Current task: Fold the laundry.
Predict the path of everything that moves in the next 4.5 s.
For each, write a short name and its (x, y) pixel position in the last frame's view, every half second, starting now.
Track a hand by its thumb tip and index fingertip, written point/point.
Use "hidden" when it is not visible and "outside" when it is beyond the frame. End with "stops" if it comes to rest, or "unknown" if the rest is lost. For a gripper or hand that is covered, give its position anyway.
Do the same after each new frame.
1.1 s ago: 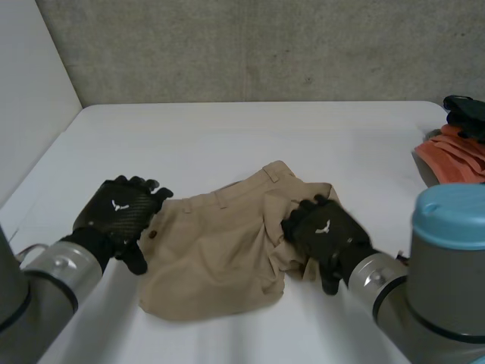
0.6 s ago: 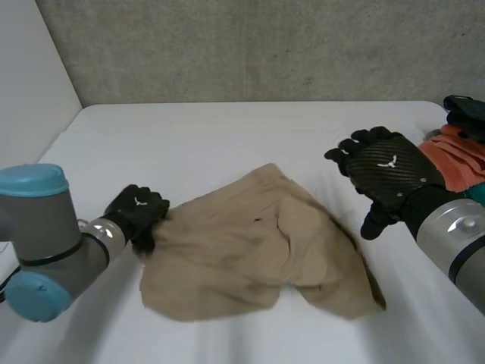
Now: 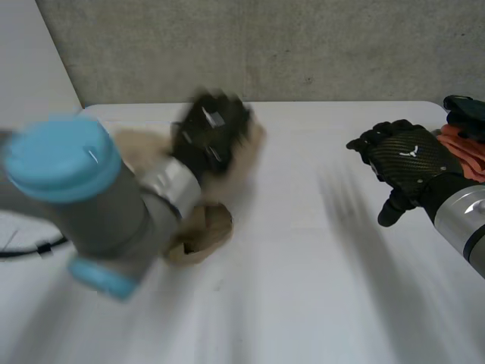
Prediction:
khaki shorts: (186, 178) (206, 206) (223, 203) (224, 72) (235, 185) (249, 203) (248, 202) (245, 198) (234, 85) (226, 103)
left robot hand: (223, 170)/(249, 121) (166, 231)/(190, 167) (120, 279)/(143, 203) outside (134, 226)/(146, 185) (151, 243)/(172, 162) (179, 235)/(205, 190) (129, 195)/(145, 160) outside (139, 231)/(149, 190)
right robot hand: (385, 222)/(348, 146) (338, 256)/(296, 191) (301, 283)/(254, 227) outside (329, 201)/(303, 160) (346, 222)/(312, 161) (334, 230)/(308, 202) (349, 177)/(323, 149) outside (320, 203)/(297, 174)

